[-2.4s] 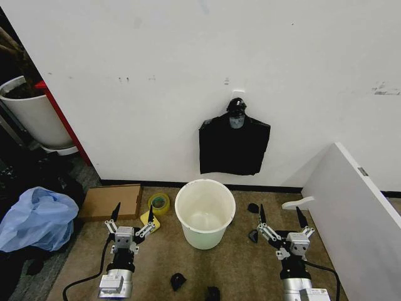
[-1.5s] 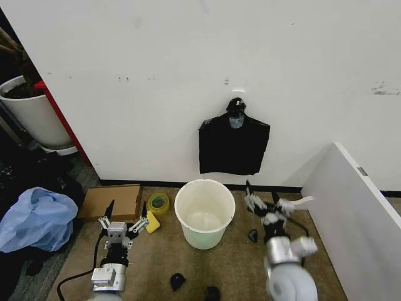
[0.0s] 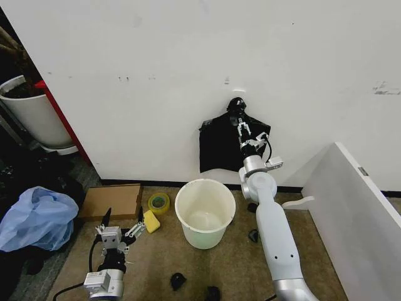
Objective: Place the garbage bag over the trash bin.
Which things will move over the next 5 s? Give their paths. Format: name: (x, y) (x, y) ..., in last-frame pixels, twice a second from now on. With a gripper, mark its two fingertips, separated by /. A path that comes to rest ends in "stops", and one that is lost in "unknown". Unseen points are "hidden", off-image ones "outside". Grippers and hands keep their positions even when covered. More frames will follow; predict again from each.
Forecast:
black garbage bag: (233, 143) (233, 142) (233, 141) (232, 142) (226, 157) (223, 167) (223, 168) (225, 166) (227, 163) (230, 160) (231, 160)
robot's left gripper: (111, 210)/(140, 208) (112, 210)/(141, 208) (116, 210)/(144, 208) (118, 208)/(146, 207) (118, 207)/(146, 205) (118, 209)/(146, 206) (121, 209)/(149, 208) (145, 188)/(170, 190) (194, 148)/(217, 156) (208, 157)/(230, 168) (212, 161)/(221, 166)
robot's right gripper: (239, 122)/(238, 115) (239, 120)/(239, 120) (236, 143)/(236, 143) (226, 172)/(226, 172) (213, 203)/(213, 203) (210, 220)/(210, 220) (209, 229)/(209, 229) (219, 203)/(219, 203) stops

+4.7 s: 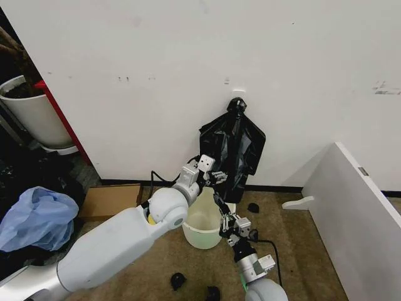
black garbage bag: (231, 159) (232, 160) (230, 159) (222, 155) (218, 154) (218, 154) (218, 156) (216, 168) (214, 181) (208, 183) (204, 188)
robot's left gripper: (209, 159)/(227, 167) (214, 162)/(220, 165) (213, 161)/(213, 161) (193, 141)/(193, 141) (193, 146)/(193, 146) (195, 148)/(195, 148) (197, 149)/(197, 149) (194, 155)/(194, 155) (191, 176)/(191, 176) (177, 176)/(177, 176) (180, 188)/(180, 188)
robot's right gripper: (219, 201)/(219, 201) (220, 199)/(220, 199) (224, 195)/(224, 195) (236, 192)/(228, 193) (247, 176)/(230, 174) (245, 169)/(231, 165) (240, 166)/(237, 165) (239, 170)/(239, 170) (237, 190)/(237, 190) (223, 188)/(223, 187) (224, 197)/(224, 197)

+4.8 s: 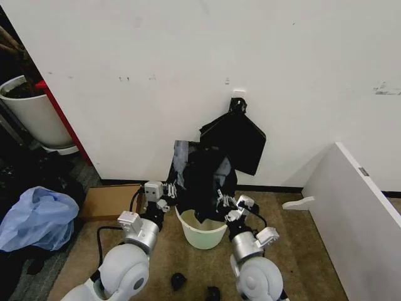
black garbage bag: (202, 181) (207, 197) (208, 202) (209, 211) (206, 220) stops
robot's left gripper: (175, 174)/(175, 174) (187, 197)/(187, 197) (175, 212)/(175, 212) (171, 226)/(171, 226) (166, 232)/(166, 232) (162, 223)/(162, 223) (158, 227)/(164, 226) (146, 242)/(165, 237) (144, 239)/(170, 239) (135, 242)/(163, 243) (139, 249)/(167, 246)
robot's right gripper: (217, 184)/(217, 184) (231, 205)/(231, 205) (237, 219)/(237, 219) (239, 226)/(239, 226) (238, 233)/(238, 233) (240, 231)/(240, 231) (244, 233)/(238, 233) (258, 236)/(238, 234) (264, 196)/(242, 200) (238, 181)/(222, 185) (224, 186)/(211, 192)

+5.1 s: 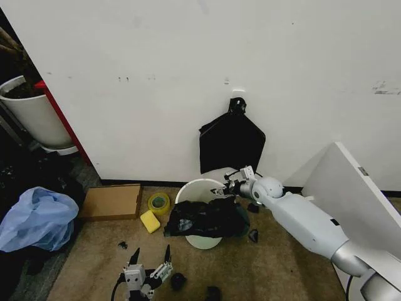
black garbage bag: (207, 219) (206, 220) (201, 218) (200, 209) (200, 209) (199, 211) stops
white trash bin: (205, 213) (204, 214) (202, 212) (208, 207) (211, 208) (210, 210) stops
robot's left gripper: (140, 250)/(167, 246) (142, 252)/(169, 249) (142, 251)/(170, 248) (145, 245)/(172, 243) (143, 239)/(170, 237) (144, 235)/(170, 232) (146, 237)/(173, 235) (147, 234)/(173, 232) (149, 231)/(174, 229) (157, 212)/(180, 210) (173, 217)/(193, 215)
robot's right gripper: (223, 186)/(212, 191) (218, 187)/(214, 189) (218, 188)/(218, 188) (231, 198)/(231, 198) (236, 205)/(236, 205) (237, 211)/(233, 208) (249, 191)/(232, 190) (204, 193)/(184, 210) (203, 192)/(192, 202) (202, 194)/(201, 195) (203, 196)/(203, 196)

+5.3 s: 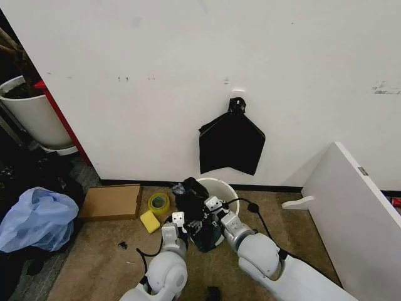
black garbage bag: (197, 214) (196, 212) (195, 209) (194, 204) (193, 200) (196, 199) (199, 200) (203, 201) stops
white trash bin: (209, 213) (208, 212) (205, 209) (201, 205) (197, 202) (196, 201) (197, 201) (198, 202) (195, 201) stops
robot's left gripper: (179, 219)/(197, 217) (174, 218)/(192, 216) (180, 213)/(186, 212) (175, 209)/(176, 208) (169, 202)/(170, 202) (165, 204)/(165, 204) (168, 203)/(168, 203) (170, 203)/(170, 203) (167, 203)/(167, 203) (165, 204)/(165, 203) (165, 206)/(165, 206)
robot's right gripper: (202, 197)/(202, 197) (202, 197)/(202, 197) (201, 199)/(201, 199) (206, 194)/(206, 194) (223, 195)/(223, 195) (234, 191)/(234, 191) (243, 202)/(243, 202) (243, 204)/(243, 205) (250, 197)/(240, 201) (271, 189)/(247, 199) (251, 188)/(229, 198)

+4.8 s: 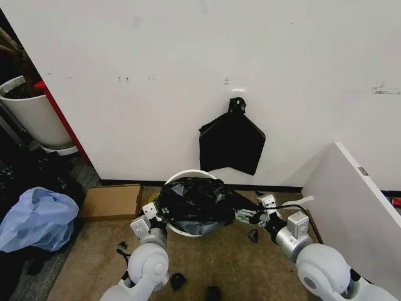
black garbage bag: (202, 203) (205, 204) (207, 202) (208, 203) (207, 205) (207, 205) (209, 206) (214, 207) (218, 206) (215, 200) (206, 198)
white trash bin: (192, 203) (197, 203) (201, 201) (203, 202) (203, 204) (203, 204) (204, 208) (206, 218) (210, 212) (207, 209) (202, 208)
robot's left gripper: (165, 205)/(165, 205) (168, 205)/(168, 205) (170, 200)/(171, 200) (172, 199)/(172, 199) (172, 200)/(172, 200) (172, 200)/(172, 200) (172, 202)/(172, 202) (176, 203)/(177, 203) (181, 195)/(181, 195) (174, 196)/(175, 196) (168, 199)/(169, 199)
robot's right gripper: (258, 194)/(236, 203) (239, 189)/(218, 208) (220, 196)/(198, 212) (213, 199)/(193, 213) (210, 198)/(194, 206) (208, 199)/(204, 201) (211, 185)/(210, 185) (220, 168)/(220, 168) (234, 169)/(234, 169) (244, 169)/(239, 171) (263, 161)/(247, 160)

